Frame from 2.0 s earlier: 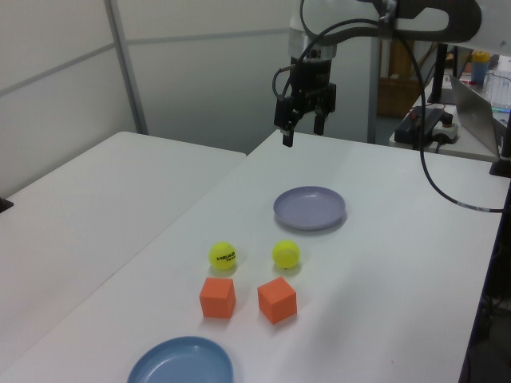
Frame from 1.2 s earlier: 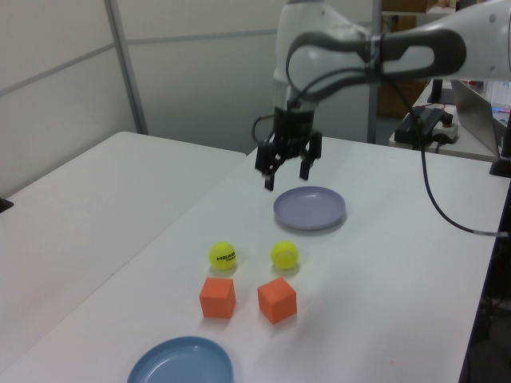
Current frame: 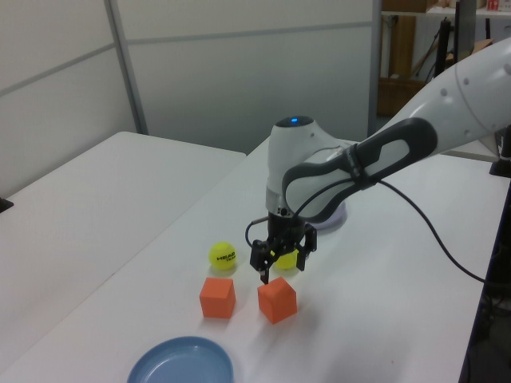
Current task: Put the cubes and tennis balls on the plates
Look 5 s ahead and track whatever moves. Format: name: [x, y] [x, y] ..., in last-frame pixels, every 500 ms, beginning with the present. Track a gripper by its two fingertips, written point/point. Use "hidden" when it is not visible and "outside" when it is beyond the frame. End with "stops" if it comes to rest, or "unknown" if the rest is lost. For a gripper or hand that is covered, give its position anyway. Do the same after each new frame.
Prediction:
orange cube: [277, 300] [277, 300] [277, 300] [272, 294] [236, 286] [201, 341] [196, 368] [189, 370] stops
gripper: [299, 268]/[266, 280] [295, 281]/[262, 294] [295, 290]/[262, 305] [282, 295]/[260, 304] [240, 283]/[217, 295] [211, 327]/[189, 345] [203, 360]/[181, 381] [201, 354]/[170, 381] [195, 302]/[167, 331] [221, 246]/[206, 271] [226, 251]/[212, 276]

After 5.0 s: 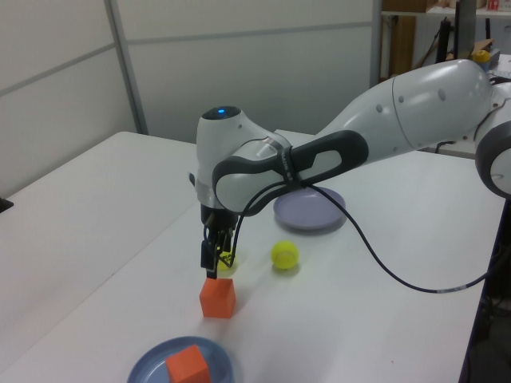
orange cube: [217, 298] [217, 298] [217, 298] [216, 298] [218, 296] [218, 296] [217, 297] [205, 304] [191, 336] [188, 347] [188, 347]
gripper: [226, 251]/[212, 276] [232, 269]/[219, 294] [233, 280]/[221, 307] [230, 285]/[218, 311] [230, 282]/[218, 308] [220, 277]/[209, 303] [219, 285]/[211, 302] [208, 280]/[199, 297] [193, 315]/[181, 337] [189, 329]/[177, 354] [193, 274]/[168, 302]

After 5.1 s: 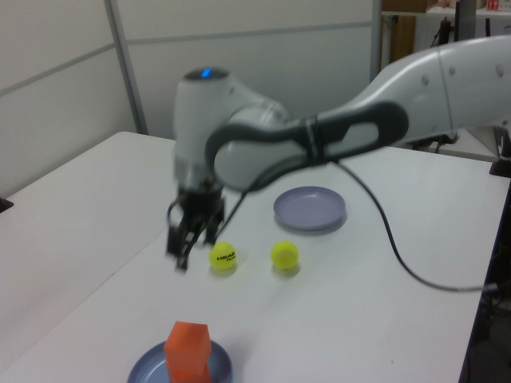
yellow tennis ball: [285, 255] [285, 255] [285, 255] [285, 255] [289, 242] [300, 203] [302, 200] [304, 207] [301, 202] stops
gripper: [207, 248]/[180, 273] [277, 218]/[253, 236] [296, 230]/[274, 248] [299, 241]/[277, 260] [299, 252]/[279, 269] [306, 208]/[290, 217] [308, 199]/[292, 208] [311, 214]/[296, 224] [308, 174]/[286, 187] [261, 216]/[239, 231] [237, 235]/[215, 250]

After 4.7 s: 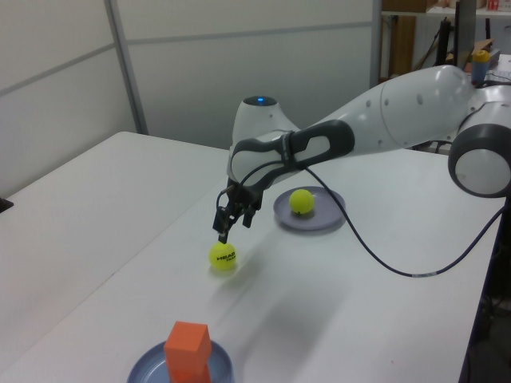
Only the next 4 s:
yellow tennis ball: [302, 202] [298, 206] [298, 207] [299, 207] [298, 206] [297, 206] [294, 207] [290, 208] [289, 208]
yellow tennis ball with black logo: [223, 256] [223, 256] [219, 255] [242, 215] [293, 181] [320, 186] [322, 196] [327, 200] [332, 201]
gripper: [248, 225]/[226, 240] [231, 242]/[208, 257] [227, 257]/[208, 271] [229, 218]/[212, 227] [305, 184]/[287, 191] [337, 194]/[320, 201] [330, 198]/[313, 205] [326, 180]/[302, 191] [292, 166]/[267, 177]

